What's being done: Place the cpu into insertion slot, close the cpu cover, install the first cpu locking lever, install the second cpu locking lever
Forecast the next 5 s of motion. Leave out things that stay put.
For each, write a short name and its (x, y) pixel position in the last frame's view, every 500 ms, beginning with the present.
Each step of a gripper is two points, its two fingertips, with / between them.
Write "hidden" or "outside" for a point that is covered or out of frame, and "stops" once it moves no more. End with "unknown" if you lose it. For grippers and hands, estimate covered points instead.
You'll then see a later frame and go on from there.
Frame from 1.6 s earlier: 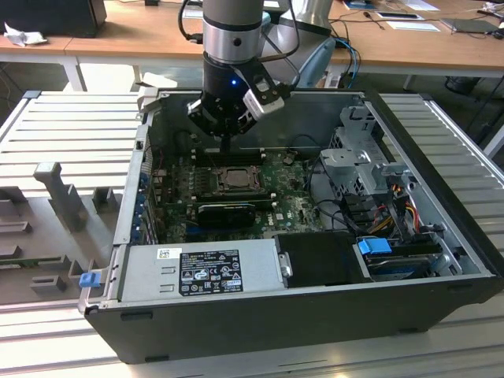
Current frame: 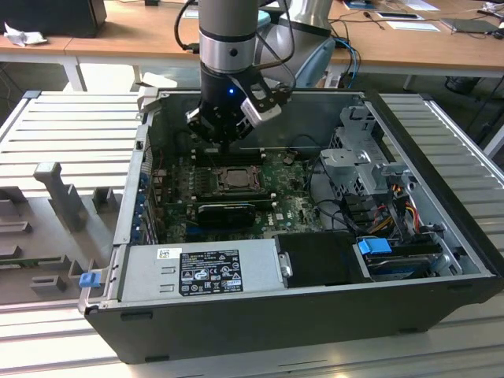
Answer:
gripper: (224, 157)/(224, 157) (224, 160)/(224, 160) (224, 161)/(224, 161) (216, 161)/(215, 161) (206, 162)/(206, 162) (200, 161)/(200, 161) (198, 158)/(197, 158) (196, 153)/(196, 153) (199, 151)/(199, 151) stops

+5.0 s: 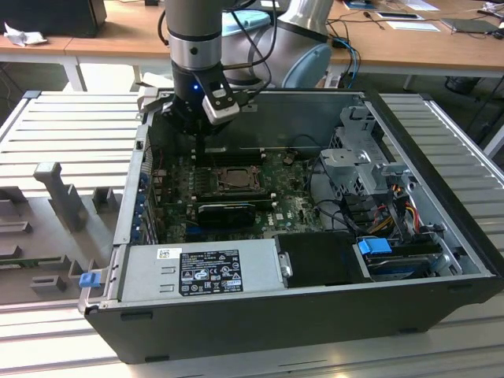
first metal CPU locking lever: (212, 160) (213, 159) (215, 158) (222, 159) (228, 160) (233, 161) stops
gripper: (201, 150)/(201, 150) (204, 150)/(204, 150) (207, 150)/(207, 150) (212, 150)/(212, 150) (217, 150)/(217, 150) (223, 151)/(223, 151) (227, 150)/(227, 150) (230, 154)/(230, 154) (232, 157)/(231, 157) (232, 159)/(232, 159) (235, 160)/(235, 160)

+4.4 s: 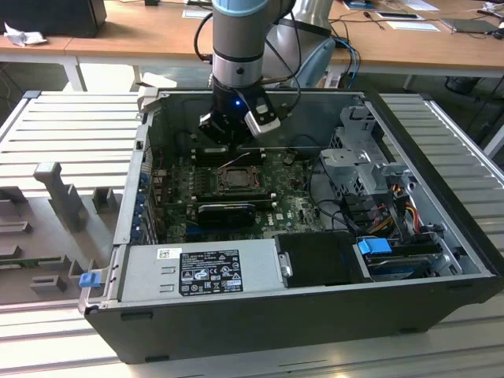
gripper: (232, 158)/(232, 158) (234, 160)/(234, 160) (238, 161)/(238, 161) (241, 161)/(241, 161) (242, 160)/(242, 160) (243, 161)/(243, 161) (244, 162)/(244, 162) (244, 163)/(244, 163) stops

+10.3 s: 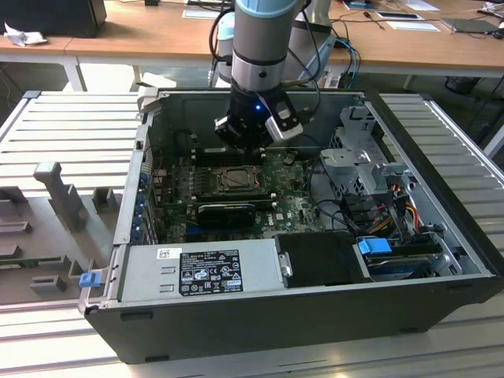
gripper: (247, 162)/(247, 162) (248, 167)/(247, 167) (248, 170)/(248, 170) (249, 175)/(248, 175) (249, 179)/(249, 179) (245, 182)/(244, 182) (235, 184)/(235, 184) (231, 187)/(231, 187) (229, 189)/(229, 189) (225, 189)/(224, 189) (221, 190)/(221, 190)

